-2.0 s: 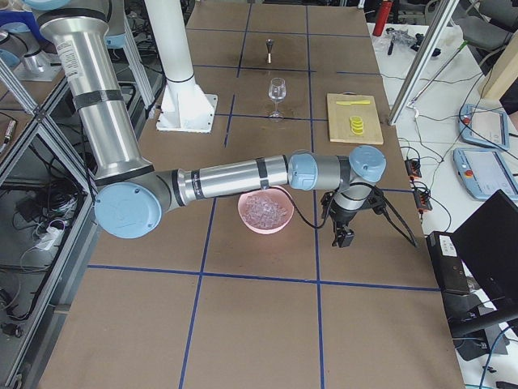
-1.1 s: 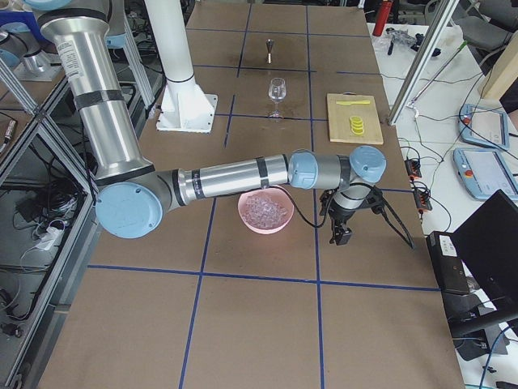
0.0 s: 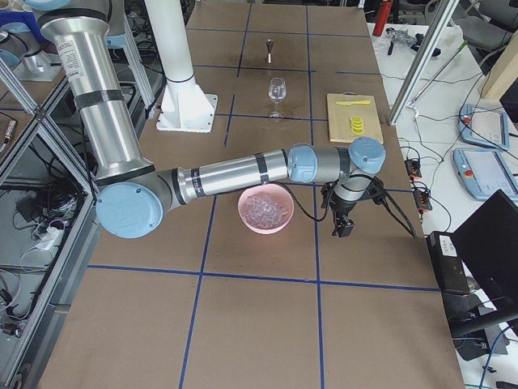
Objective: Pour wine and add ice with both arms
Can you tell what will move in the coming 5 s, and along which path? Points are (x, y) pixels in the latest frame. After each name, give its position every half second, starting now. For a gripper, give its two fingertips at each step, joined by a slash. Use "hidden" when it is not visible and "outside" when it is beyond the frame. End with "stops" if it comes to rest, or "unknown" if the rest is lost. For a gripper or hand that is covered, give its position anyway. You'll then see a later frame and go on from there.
robot's left gripper: outside (290, 8)/(286, 14) (271, 22)/(268, 27) (254, 39)/(253, 45) (252, 45)/(252, 52) (259, 44)/(260, 51) (265, 47)/(265, 54) (270, 45)/(270, 53) (271, 49)/(271, 57) stops

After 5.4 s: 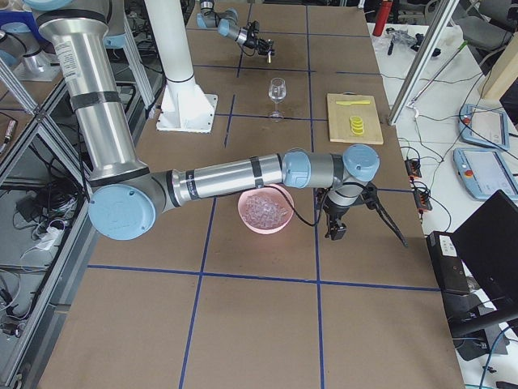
steel jigger: (270, 51) (270, 48) (270, 46) (272, 49) (274, 52) (277, 54) (279, 57) (280, 59) (279, 62) (278, 64) (277, 66)
robot's left gripper: (273, 51)/(273, 55) (273, 50)/(274, 52) (275, 49)/(274, 51) (277, 54)/(276, 56) (286, 49)/(285, 52) (287, 57)/(284, 60) (286, 68)/(283, 71) stops

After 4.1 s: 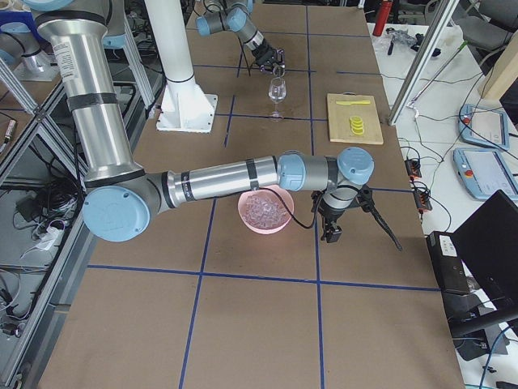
steel jigger: (279, 62) (278, 64) (277, 66) (278, 61) (281, 49) (284, 37) (282, 32) (279, 28) (276, 24) (276, 23) (274, 32)
robot's left gripper: (285, 73)/(281, 76) (285, 71)/(281, 73) (284, 70)/(281, 72) (285, 70)/(281, 71) (288, 58)/(284, 60) (291, 42)/(287, 45) (289, 41)/(286, 44) (285, 38)/(283, 41) (281, 31)/(279, 34) (280, 27)/(279, 29) (278, 36)/(278, 38)

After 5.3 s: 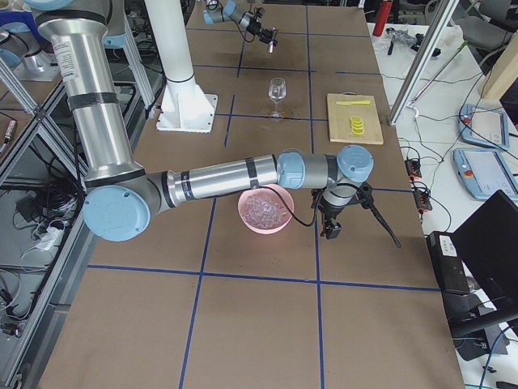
steel jigger: (273, 40) (271, 44) (270, 47) (269, 49) stops
robot's left gripper: (276, 45)/(275, 46) (276, 48)/(275, 50) (274, 51)/(273, 53) (272, 53)/(271, 55) (272, 52)/(270, 56) (271, 51)/(268, 57) (268, 49)/(264, 56) (266, 49)/(260, 57) (262, 44)/(255, 52) (261, 35)/(254, 43) (265, 26)/(258, 35)

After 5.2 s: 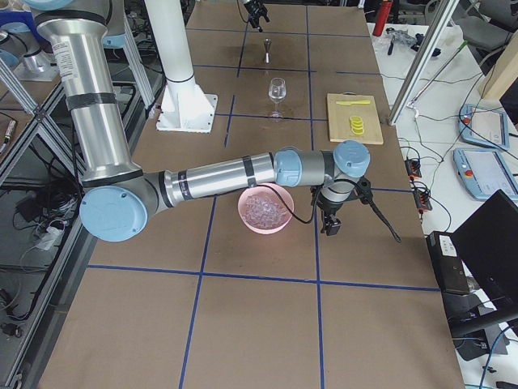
robot's left gripper: (267, 23)/(260, 32) (273, 15)/(266, 23) (277, 10)/(270, 14) (282, 5)/(277, 8) (283, 4)/(277, 7) (283, 3)/(278, 7) (285, 1)/(279, 6) outside/(286, 6) outside stops
robot's right gripper: (314, 206)/(323, 231) (315, 204)/(324, 229) (317, 201)/(327, 226) (319, 201)/(330, 225) (316, 203)/(326, 228) (307, 195)/(316, 220) (292, 180)/(297, 203) (286, 179)/(291, 201) (281, 183)/(284, 205) (275, 189)/(275, 210) (271, 196)/(269, 214)

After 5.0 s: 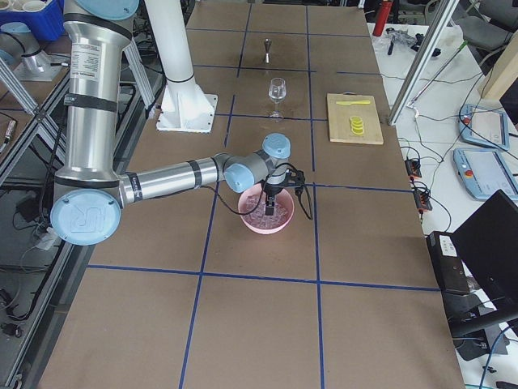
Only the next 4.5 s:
clear ice cube: (269, 213) (268, 212) (271, 198) (281, 163) (285, 135) (282, 114) (279, 94) hidden hidden hidden
robot's right gripper: (271, 196)/(269, 214) (269, 200)/(267, 216) (269, 203)/(268, 208) (279, 170)/(278, 175) (290, 112)/(288, 117) (278, 76)/(275, 81) (277, 71)/(274, 75) (279, 72)/(277, 76) (284, 68)/(275, 82) (298, 89)/(289, 108)

